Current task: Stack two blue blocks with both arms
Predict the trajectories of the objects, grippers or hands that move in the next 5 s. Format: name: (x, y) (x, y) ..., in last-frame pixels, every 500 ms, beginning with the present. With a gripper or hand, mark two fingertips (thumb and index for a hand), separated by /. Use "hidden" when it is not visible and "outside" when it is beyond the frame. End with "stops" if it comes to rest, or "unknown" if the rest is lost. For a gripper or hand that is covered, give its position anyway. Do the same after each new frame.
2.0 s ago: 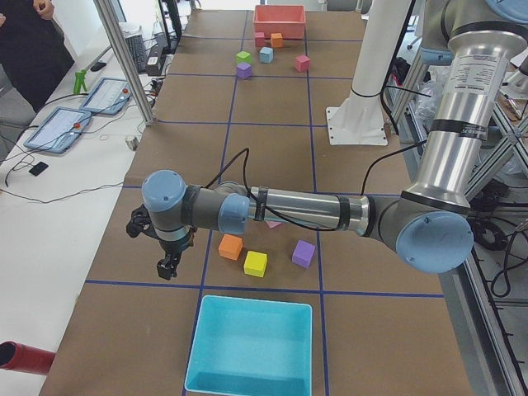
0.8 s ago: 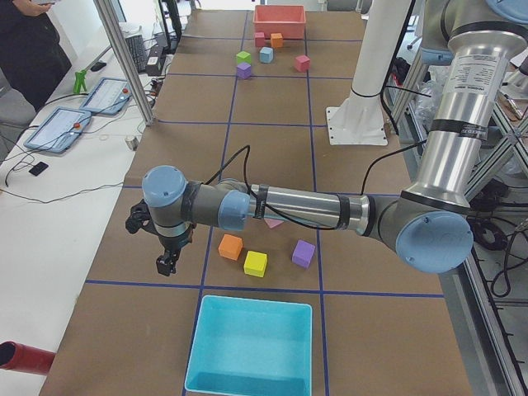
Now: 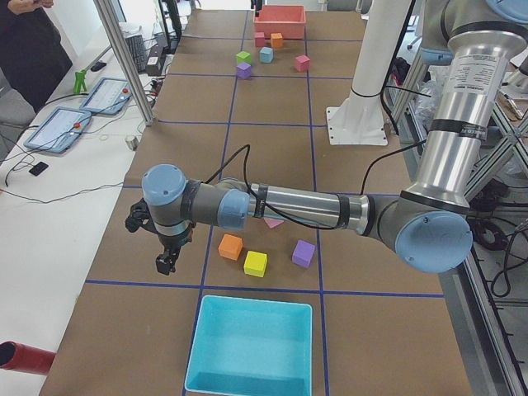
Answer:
hand on the left: (35, 2)/(42, 4) (30, 2)/(39, 4) (22, 1)/(31, 3) (14, 1)/(21, 2) (8, 1)/(15, 1) outside outside outside outside outside outside
robot's right gripper: (256, 17)/(251, 10) (257, 25)/(255, 17) (258, 27)/(256, 20) (259, 29)/(258, 21) (261, 31)/(260, 24) (263, 37)/(263, 29) (260, 44)/(260, 36) (257, 49)/(257, 42) (256, 50)/(257, 42) (259, 50)/(260, 43) (262, 52)/(263, 44)

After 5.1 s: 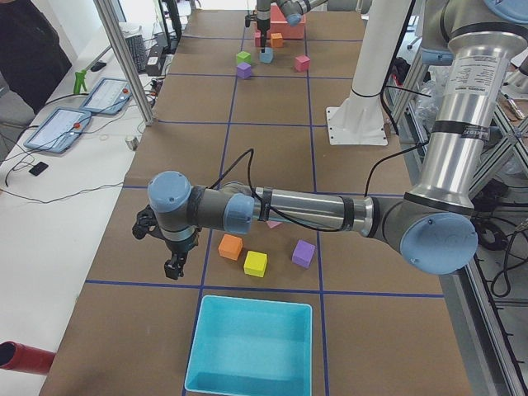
light blue block: (266, 55) (266, 55) (266, 55) (266, 55) (266, 55) (266, 55) (266, 55) (266, 55) (266, 56) (265, 61) (264, 73)
robot's right gripper: (262, 52)/(263, 45) (263, 53)/(264, 46) (263, 54)/(264, 47) (263, 55)/(265, 47) (264, 56)/(265, 48) (265, 59)/(266, 51) (265, 59)/(266, 54) (264, 59)/(265, 54) (265, 59)/(265, 54) (264, 67)/(263, 61) (263, 78)/(262, 72)

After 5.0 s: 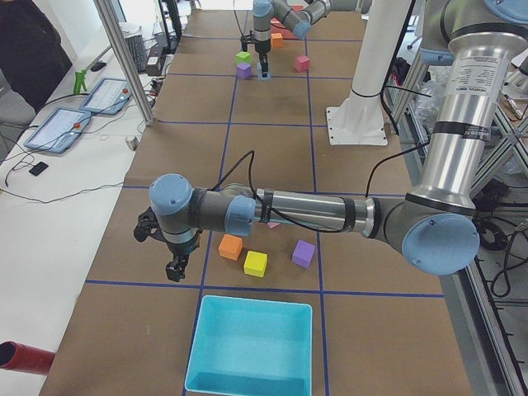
light blue block: (264, 72) (262, 86) (260, 101) (260, 109) (262, 114) (263, 117) stops
robot's left gripper: (181, 276)/(195, 248) (183, 278)/(197, 250) (185, 279)/(198, 251) (186, 280)/(199, 252) (187, 281)/(200, 253) (187, 281)/(200, 253) (187, 282)/(200, 253) (187, 281)/(200, 252) (186, 268)/(197, 240) (197, 227)/(203, 202) (206, 199)/(209, 178)
robot's right gripper: (263, 77)/(262, 70) (262, 92)/(259, 85) (259, 106)/(258, 98) (258, 117)/(258, 110) (258, 120)/(259, 112) (263, 123)/(263, 116) (264, 124)/(264, 116) (263, 123)/(263, 111) (259, 110)/(259, 99) (251, 89)/(251, 79) (241, 64)/(241, 55)

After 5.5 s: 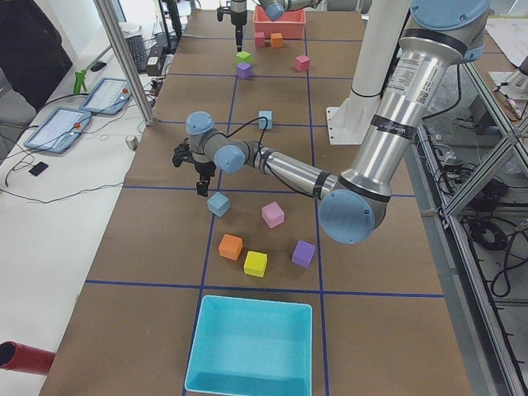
robot's left gripper: (205, 196)/(212, 178) (199, 198)/(212, 183) (203, 202)/(216, 187) (212, 204)/(224, 187) (213, 206)/(225, 189) (213, 208)/(225, 191) (213, 209)/(225, 192) (213, 210)/(225, 194) (212, 209)/(224, 193) (213, 212)/(225, 197) (215, 211)/(224, 200)

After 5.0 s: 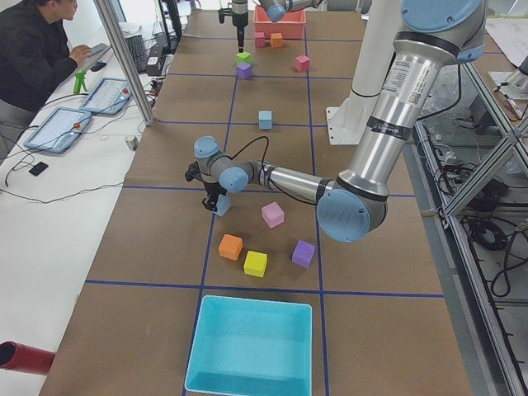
light blue block: (219, 205) (228, 181) (237, 157) (245, 135) (249, 121) (253, 114) (257, 112) (261, 110) stops
hand on the left: (86, 54)/(91, 49) (88, 57)/(94, 53) (90, 59)/(98, 56) (91, 61)/(101, 59) (91, 61)/(100, 59) (90, 61)/(99, 58) (90, 60)/(98, 58) (89, 59)/(97, 57) stops
hand on the right: outside outside outside (111, 39)/(118, 35) (111, 39)/(118, 35) (111, 39)/(118, 35) (111, 39)/(118, 35) (111, 39)/(118, 35) (116, 37)/(124, 31) (119, 36)/(128, 29) (120, 36)/(129, 29)
robot's left gripper: (215, 211)/(224, 200) (215, 205)/(223, 194) (225, 174)/(230, 162) (246, 141)/(246, 130) (250, 127)/(249, 117) (254, 115)/(253, 106) (258, 113)/(258, 105) (262, 115)/(262, 106) stops

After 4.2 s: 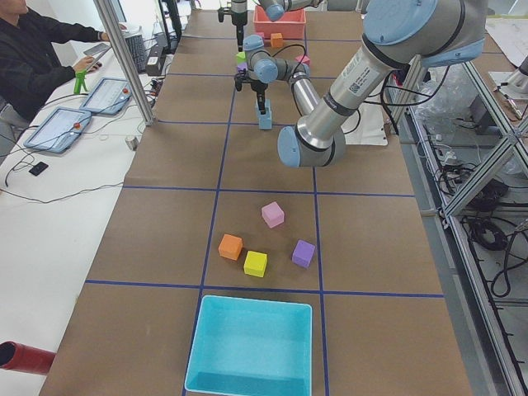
robot's left gripper: (263, 115)/(263, 106) (263, 116)/(262, 106) (262, 115)/(262, 103) (263, 110)/(263, 97) (255, 113)/(256, 98) (234, 122)/(239, 106) (204, 148)/(214, 131) (189, 187)/(203, 167) (185, 234)/(199, 211) (184, 261)/(198, 235) (185, 263)/(199, 237)
robot's right gripper: (239, 52)/(239, 43) (239, 51)/(239, 43) (239, 51)/(239, 43) (239, 51)/(239, 43) (238, 50)/(238, 42) (233, 38)/(233, 29) (229, 20)/(229, 12) (224, 13)/(224, 5) (230, 8)/outside (237, 9)/(239, 2) (240, 10)/(241, 3)

